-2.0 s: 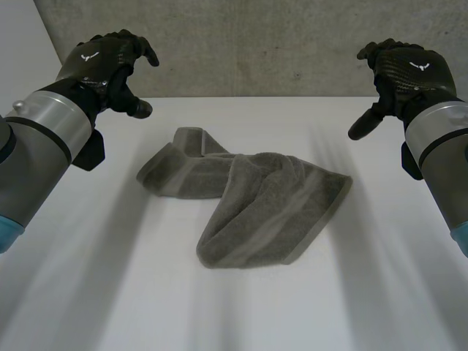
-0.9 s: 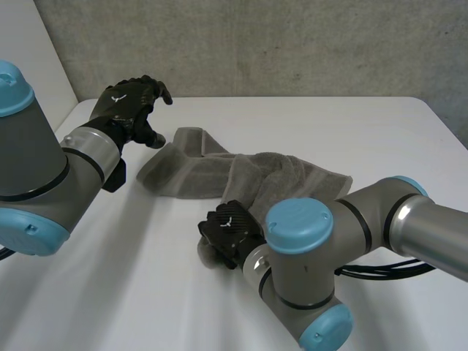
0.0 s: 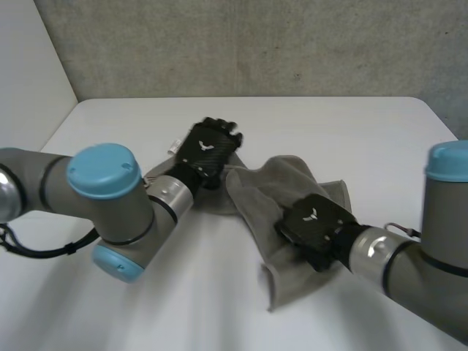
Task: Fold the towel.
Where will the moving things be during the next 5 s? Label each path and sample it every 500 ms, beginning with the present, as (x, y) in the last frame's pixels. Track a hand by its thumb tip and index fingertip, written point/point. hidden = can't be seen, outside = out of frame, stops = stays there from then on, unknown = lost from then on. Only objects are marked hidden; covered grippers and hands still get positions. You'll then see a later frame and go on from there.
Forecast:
gray towel: (265, 215) (279, 224) (287, 213) (284, 212) (282, 210) (264, 171) (208, 81) (199, 182) (201, 185) (202, 181) (207, 181)
left robot hand: (223, 173)/(238, 142) (262, 210)/(280, 187) (241, 195)/(257, 173) (242, 216)/(259, 191) (239, 211)/(253, 192) (201, 151)/(213, 137) (107, 40)/(115, 37) (129, 200)/(133, 186) (137, 204)/(143, 186) (132, 210)/(141, 187) (132, 214)/(141, 193)
right robot hand: (304, 257)/(281, 233) (344, 264)/(322, 243) (369, 242)/(332, 199) (347, 282)/(301, 216) (353, 262)/(327, 219) (344, 188)/(326, 166) (315, 43)/(299, 39) (309, 221)/(289, 196) (307, 244)/(290, 197) (332, 211)/(324, 193) (352, 208)/(344, 193)

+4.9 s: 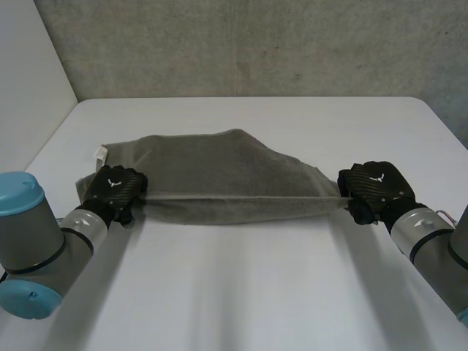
gray towel: (206, 181) (208, 181) (210, 172) (220, 154) (203, 71) (206, 105) (254, 162) (261, 181) (254, 185) stops
left robot hand: (134, 215)/(143, 194) (125, 208)/(133, 188) (102, 185)/(110, 167) (73, 113)/(81, 96) (51, 19)/(61, 16) (96, 89)/(102, 72) (107, 178)/(116, 159) (107, 170)/(116, 151) (151, 146)/(159, 132) (156, 147)/(169, 110) (142, 158)/(150, 109)
right robot hand: (352, 208)/(343, 193) (355, 206)/(347, 191) (367, 183)/(360, 166) (379, 98)/(368, 83) (351, 16)/(338, 13) (331, 92)/(317, 72) (409, 142)/(393, 127) (420, 148)/(407, 135) (362, 154)/(352, 137) (366, 151)/(354, 124) (376, 194)/(354, 149)

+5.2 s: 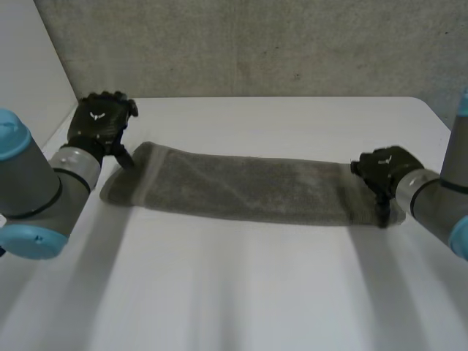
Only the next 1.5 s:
gray towel: (252, 188) (281, 191) (310, 195) (271, 197)
left robot hand: (131, 166)/(135, 114) (134, 171)/(134, 117) (136, 175)/(133, 121) (137, 179)/(134, 124)
right robot hand: (382, 224)/(354, 170) (421, 202)/(402, 162) (460, 180)/(451, 154) (260, 193)/(248, 170)

